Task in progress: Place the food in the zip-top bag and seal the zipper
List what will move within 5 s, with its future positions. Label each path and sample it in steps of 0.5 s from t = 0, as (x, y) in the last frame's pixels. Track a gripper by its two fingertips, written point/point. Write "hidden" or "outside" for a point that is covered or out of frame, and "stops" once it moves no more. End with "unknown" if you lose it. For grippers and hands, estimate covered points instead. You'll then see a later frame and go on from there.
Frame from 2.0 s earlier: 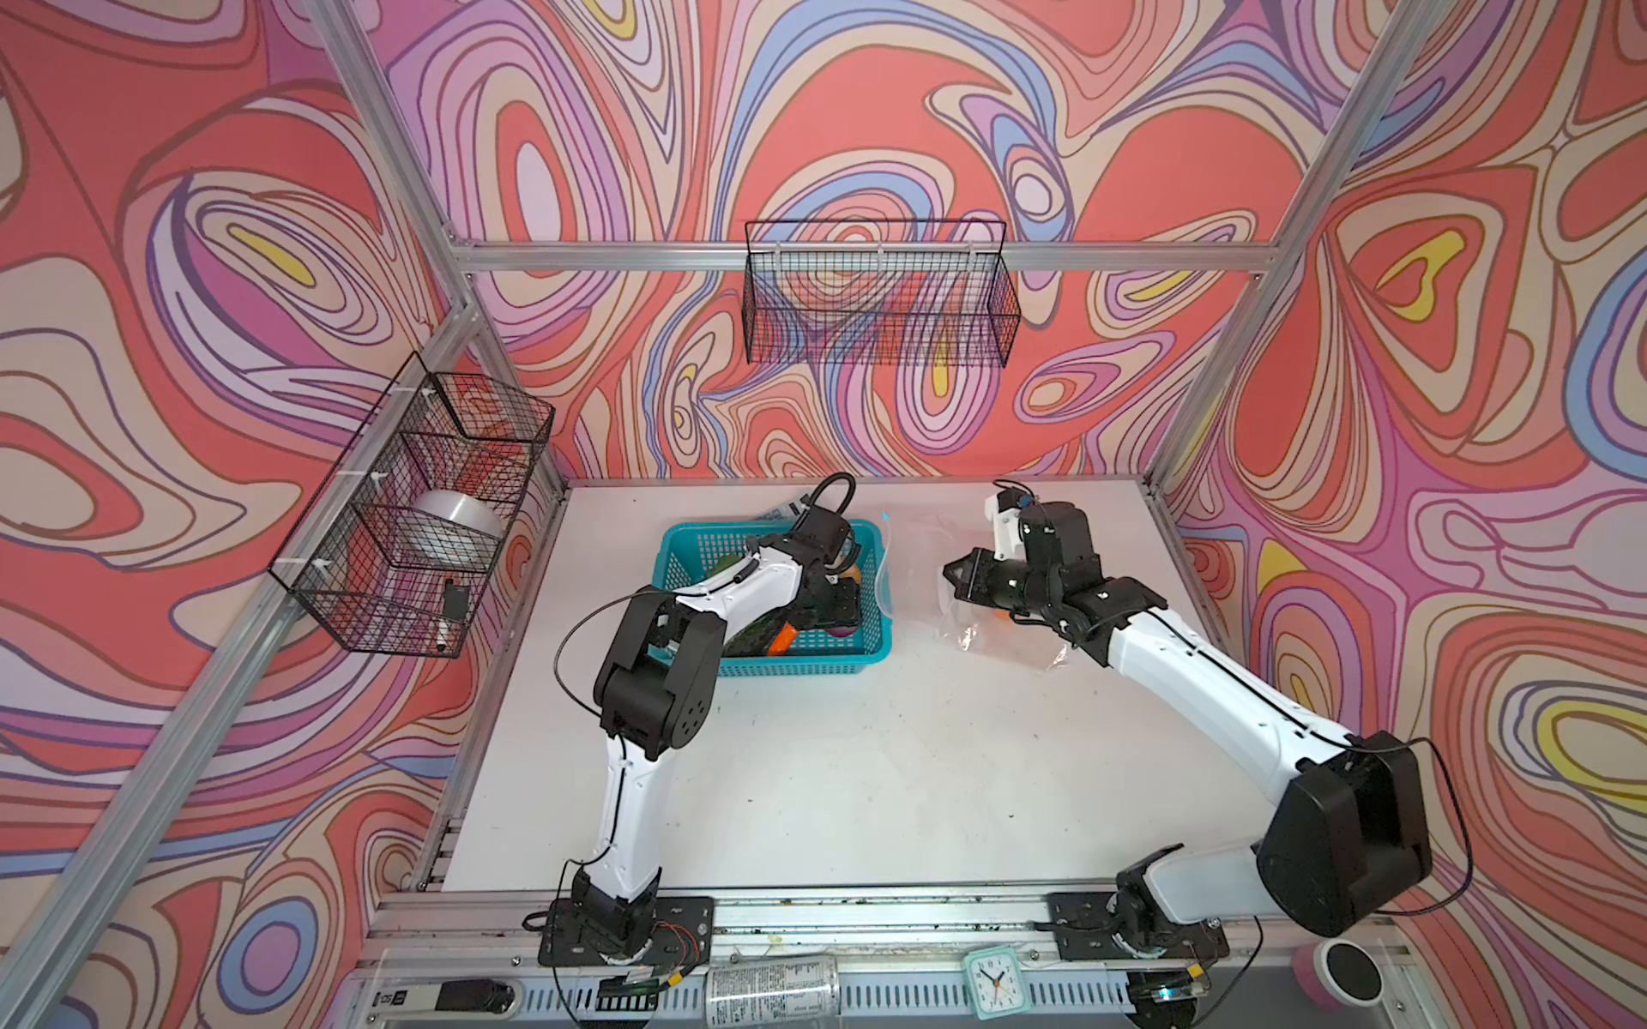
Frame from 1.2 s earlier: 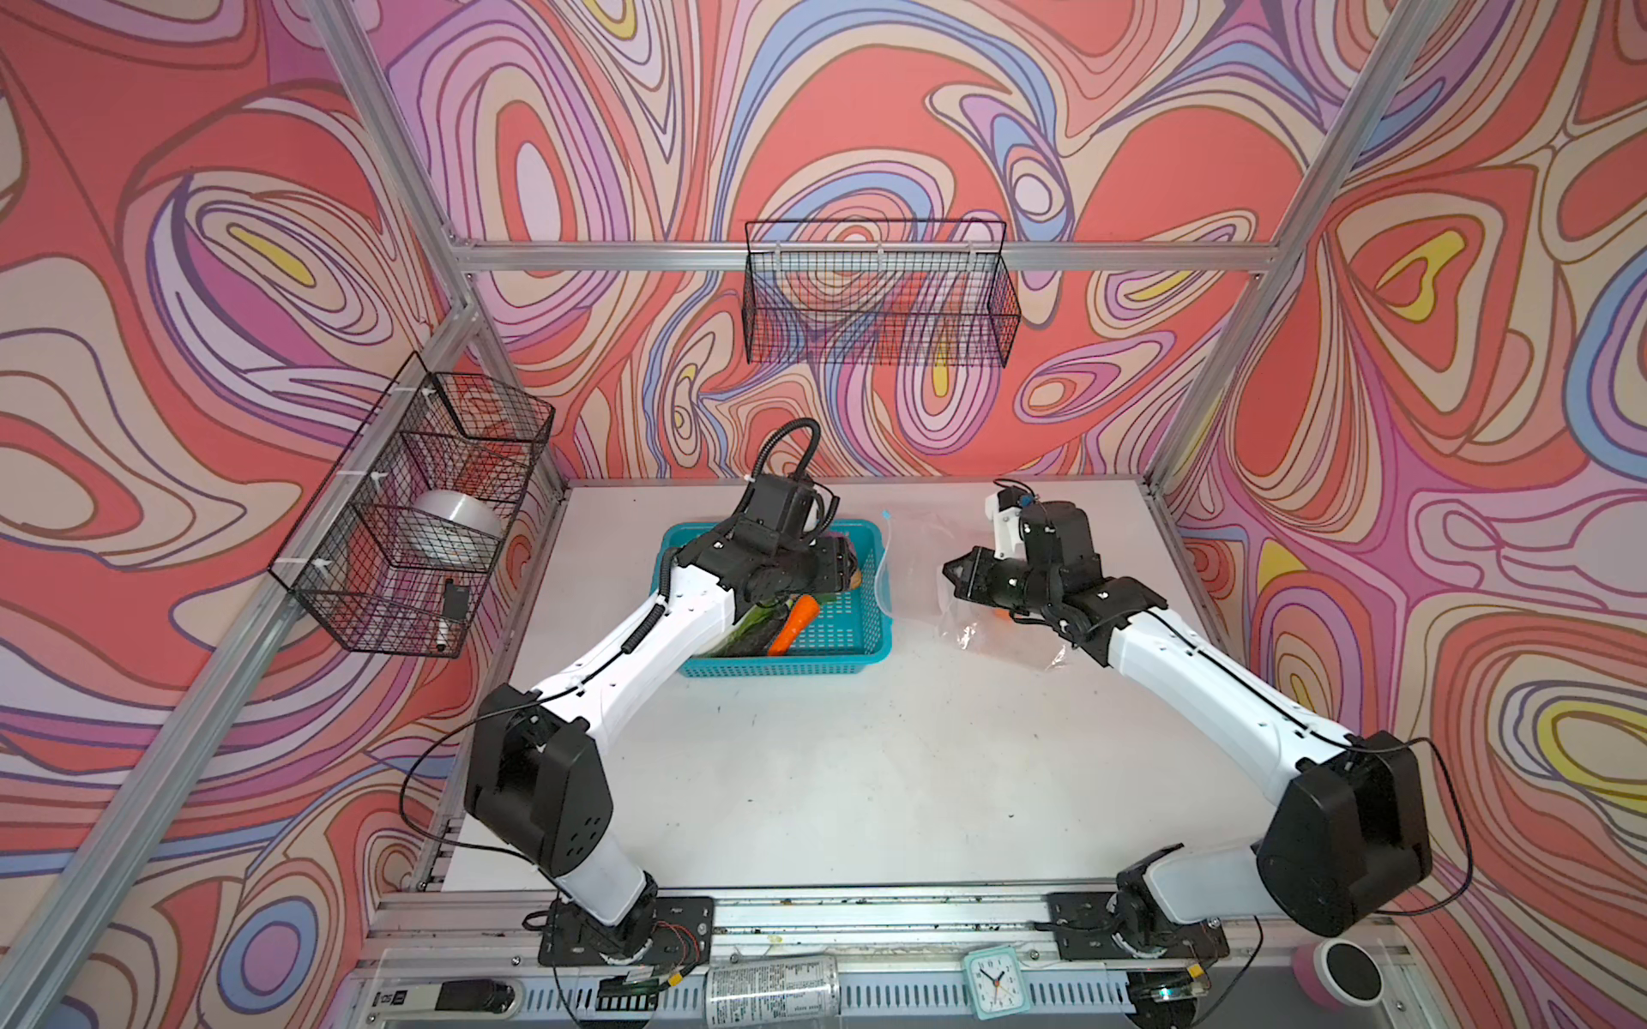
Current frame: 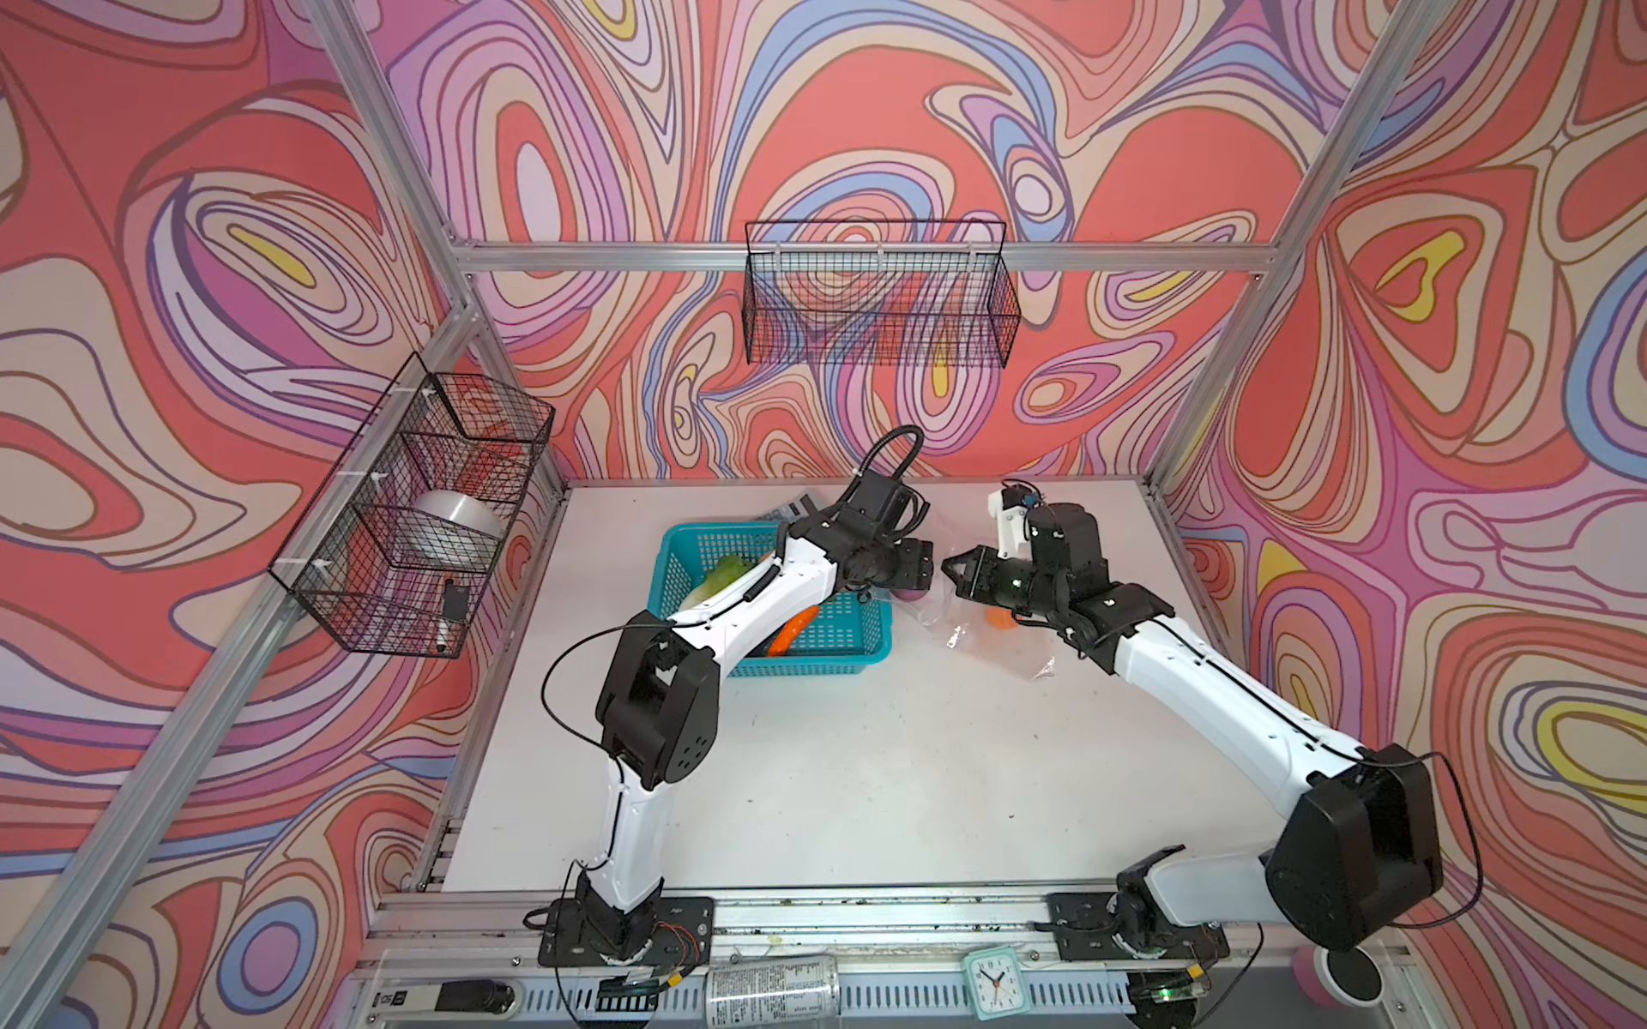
purple onion: (911, 584) (988, 625) stops
orange carrot with green leaves: (793, 625) (793, 625) (793, 625) (792, 626) (791, 628) (792, 630) (798, 630) (806, 630) (811, 628) (821, 638) (825, 591)
robot's left gripper: (886, 567)/(932, 570) (867, 555)/(928, 560) (786, 550)/(849, 556) (778, 603)/(819, 614) (783, 611)/(818, 625) (794, 612)/(810, 619) (799, 610)/(816, 615) (803, 616)/(825, 617) (808, 609)/(822, 609) (821, 617)/(834, 616) (816, 576)/(830, 575)

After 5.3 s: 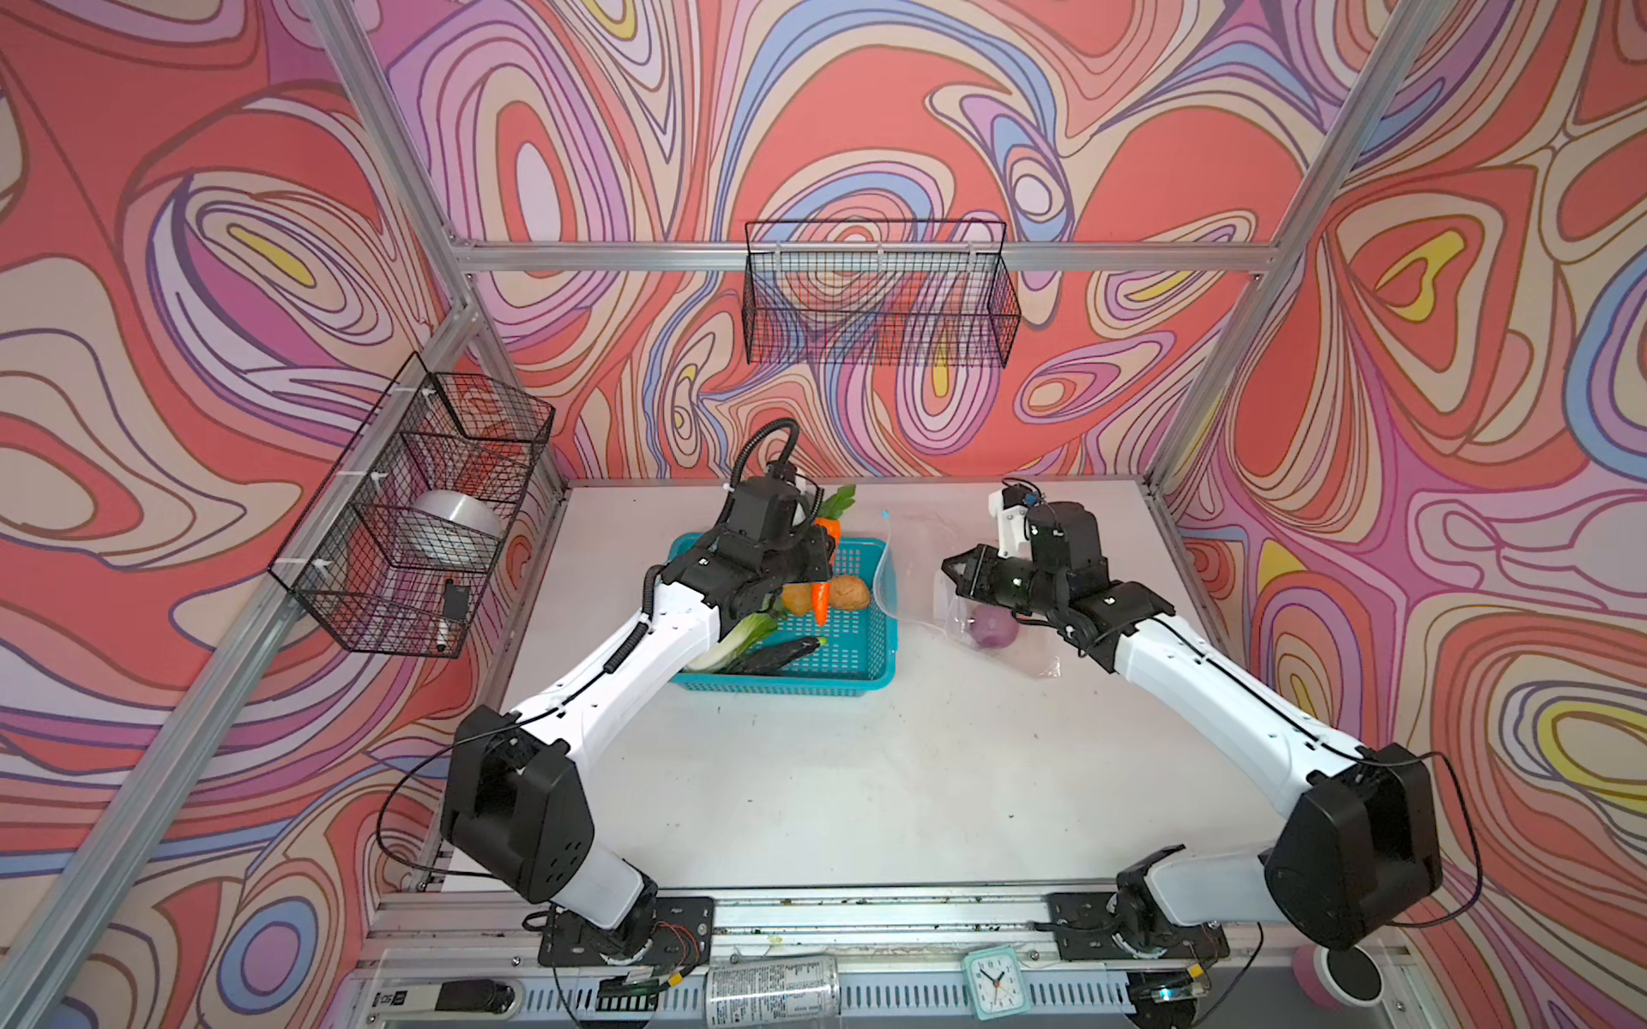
orange carrot with green leaves: (826, 556) (879, 515) (901, 531) (913, 569) (932, 596) (948, 599) stops
robot's left gripper: (817, 545)/(831, 543) (869, 492)/(881, 489) (905, 533)/(916, 532) (895, 559)/(939, 556) (857, 531)/(912, 527) (777, 569)/(831, 568) (760, 606)/(810, 627) (772, 632)/(804, 654) (770, 651)/(796, 673) (781, 659)/(795, 672) (788, 652)/(801, 665)

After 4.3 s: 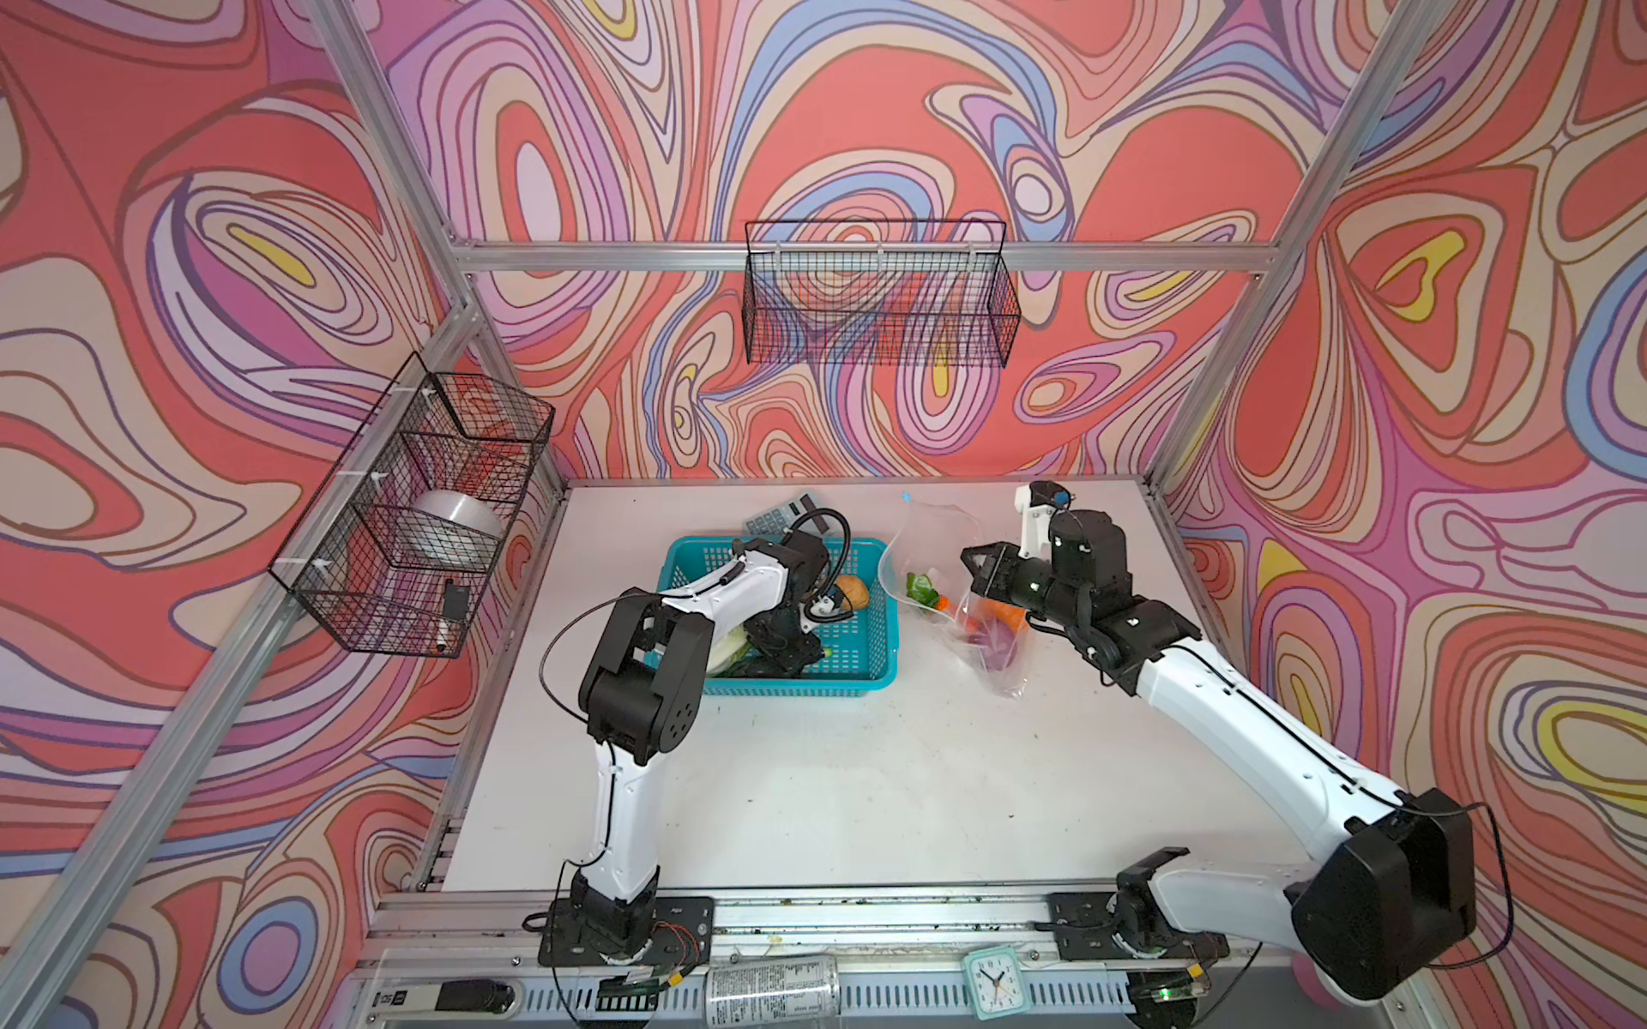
dark eggplant: (775, 659) (782, 643) (790, 628) (801, 557) (865, 507) (909, 535) (941, 555) (943, 560) (939, 558) (943, 558) (962, 558)
robot's left gripper: (776, 659)/(795, 676) (786, 661)/(799, 673) (796, 613)/(810, 625) (798, 530)/(818, 539) (865, 496)/(882, 495) (919, 521)/(936, 521) (940, 546)/(961, 549) (916, 540)/(964, 545) (868, 542)/(909, 539) (901, 589)/(901, 589) (924, 539)/(925, 539)
robot's right gripper: (964, 553)/(965, 554) (965, 554)/(966, 554) (966, 553)/(966, 554) (968, 551)/(969, 551) (966, 553)/(967, 553) (968, 554)/(969, 554) (971, 552)/(971, 552) (975, 549)/(975, 549) (977, 548)/(978, 548) (978, 550)/(979, 550) (1014, 545)/(1015, 546)

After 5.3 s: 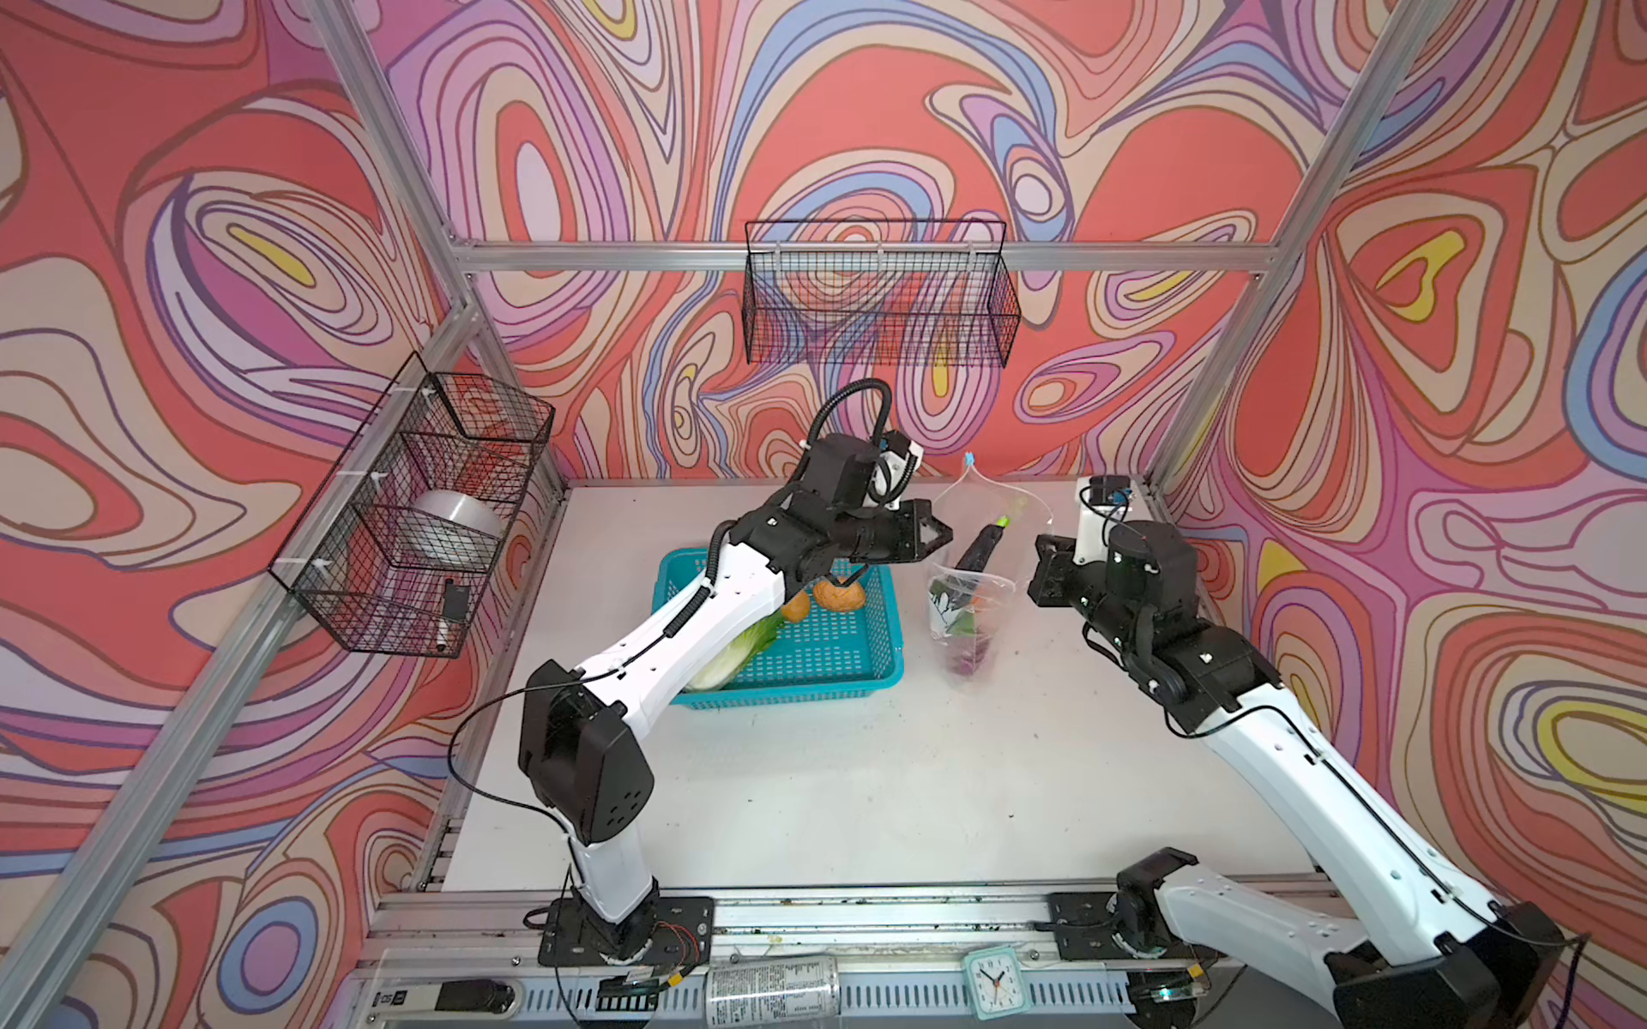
purple onion: (968, 656) (966, 660) (1031, 668) stops
orange carrot with green leaves: (955, 615) (957, 617) (993, 641) stops
dark eggplant: (973, 558) (983, 601) (1044, 624) stops
brown potato: (839, 594) (839, 594) (839, 594) (839, 594) (839, 594) (839, 594) (839, 594) hidden hidden hidden (834, 524)
round orange toy vegetable: (970, 623) (958, 610) (1011, 612) stops
robot's left gripper: (949, 535)/(949, 535) (944, 543)/(944, 543) (924, 561)/(925, 561) (843, 530)/(902, 529) (825, 534)/(861, 541) (828, 563)/(864, 575) (833, 575)/(868, 598) (827, 592)/(859, 620) (832, 597)/(850, 613) (820, 580)/(842, 595) (813, 532)/(841, 539)
robot's right gripper: (1039, 540)/(1040, 540) (1031, 552)/(1032, 552) (1036, 534)/(1037, 534) (1012, 546)/(1014, 546) stops

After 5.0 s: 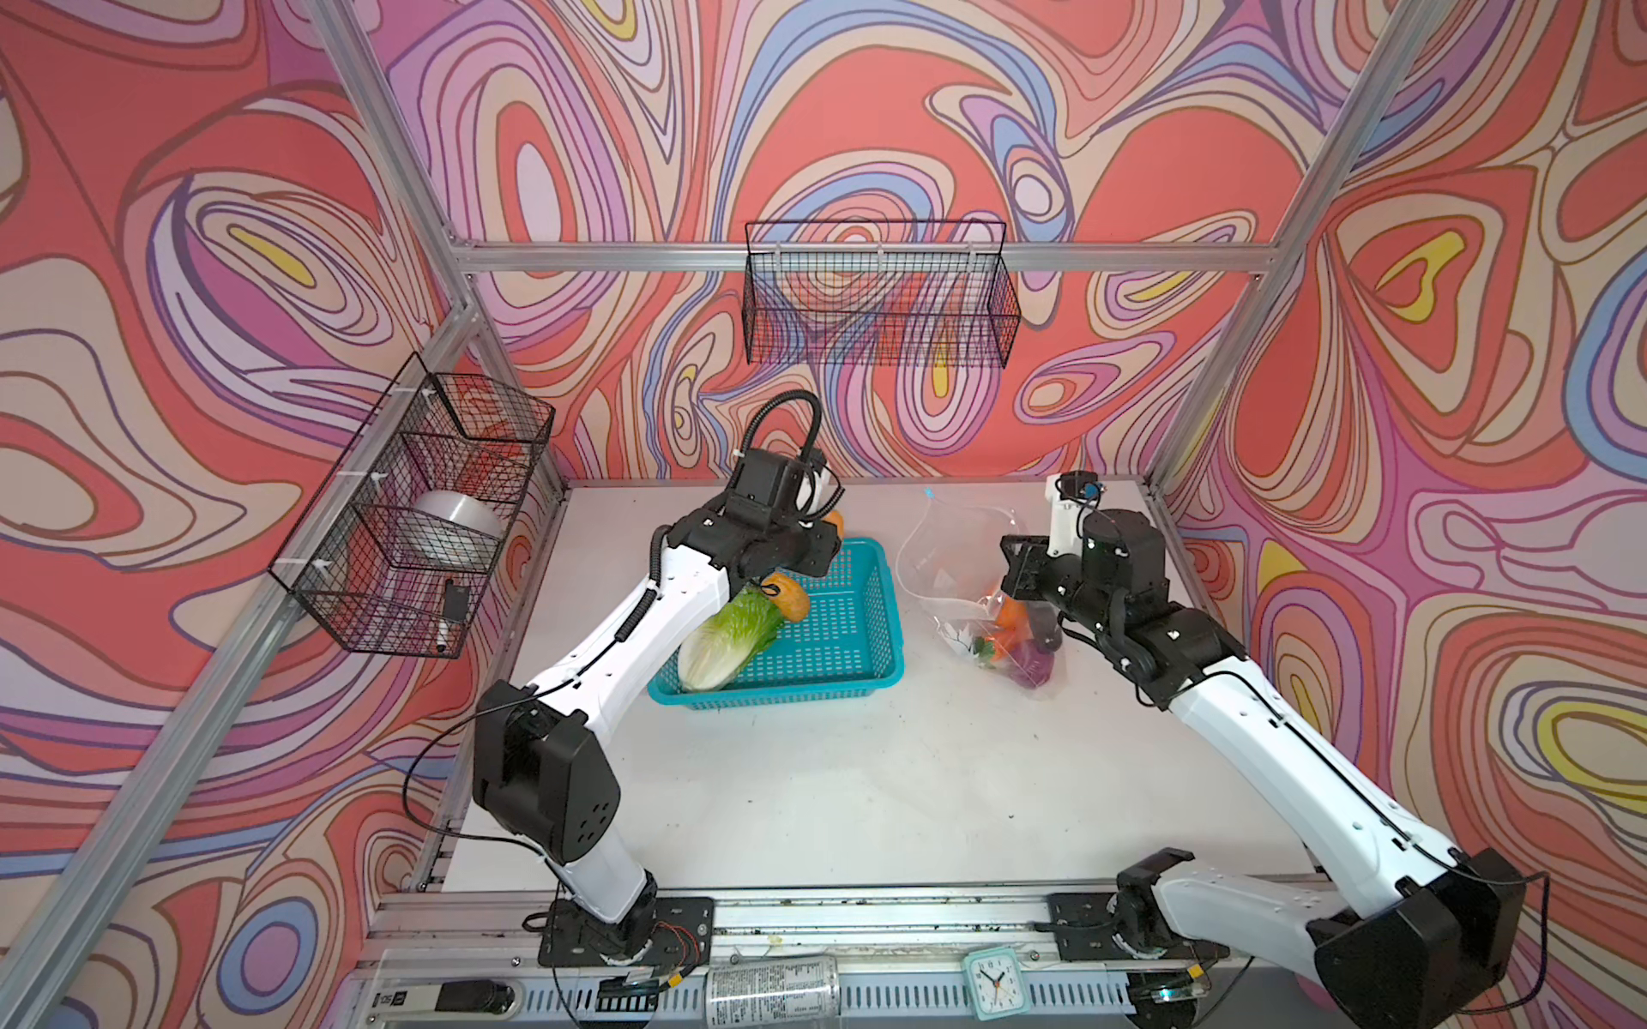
brown potato: (826, 525) (952, 512) (968, 535) (986, 617) (984, 627) stops
yellow-orange toy fruit: (785, 599) hidden hidden hidden hidden (785, 599) (785, 599) (789, 602) (806, 603) (823, 609) (830, 616)
robot's left gripper: (809, 537)/(837, 544) (941, 525)/(965, 529) (954, 549)/(981, 553) (939, 559)/(981, 568) (909, 530)/(974, 544) (786, 540)/(852, 540) (756, 556)/(817, 553) (754, 579)/(811, 574) (782, 588)/(837, 581) (792, 604)/(846, 604) (814, 598)/(869, 610)

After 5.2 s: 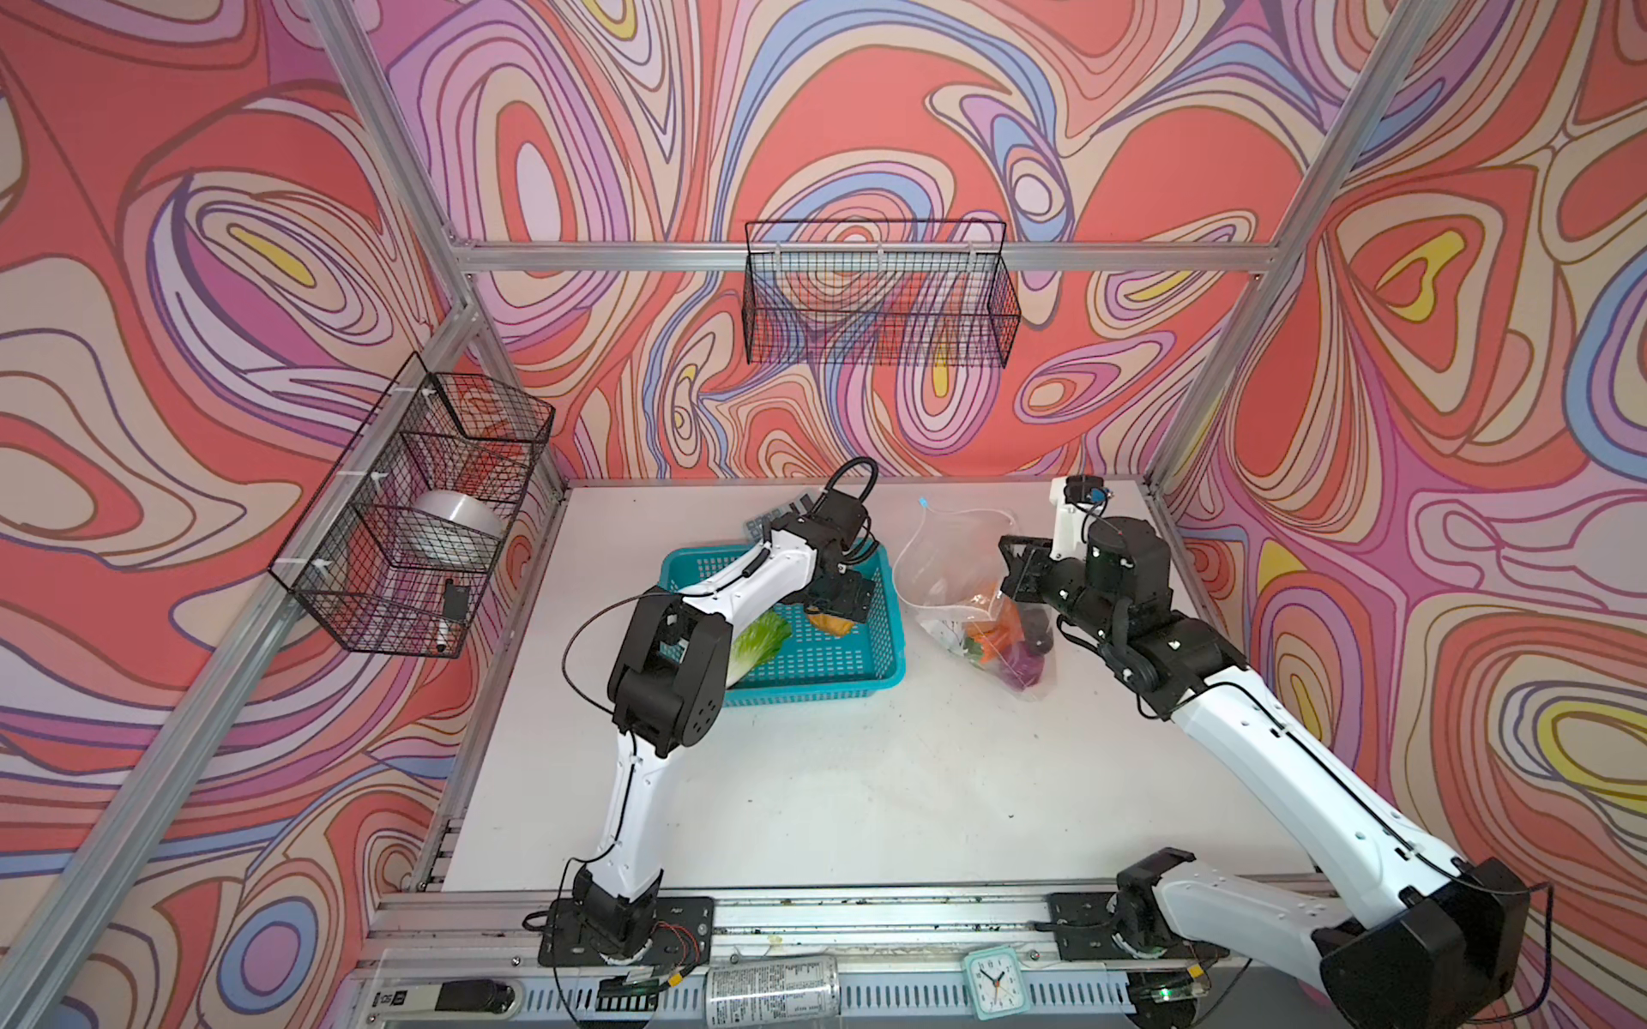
yellow-orange toy fruit: (831, 617) (836, 619) (834, 615) (828, 592) (837, 529) (911, 517) (960, 530) (975, 593) (979, 628) stops
robot's left gripper: (803, 598)/(858, 612) (804, 609)/(859, 620) (814, 621)/(848, 626) (812, 605)/(835, 609) (813, 551)/(839, 553) (927, 525)/(949, 536) (949, 552)/(970, 564) (928, 550)/(970, 576) (883, 515)/(944, 551) (744, 566)/(807, 584) (715, 617)/(772, 639)

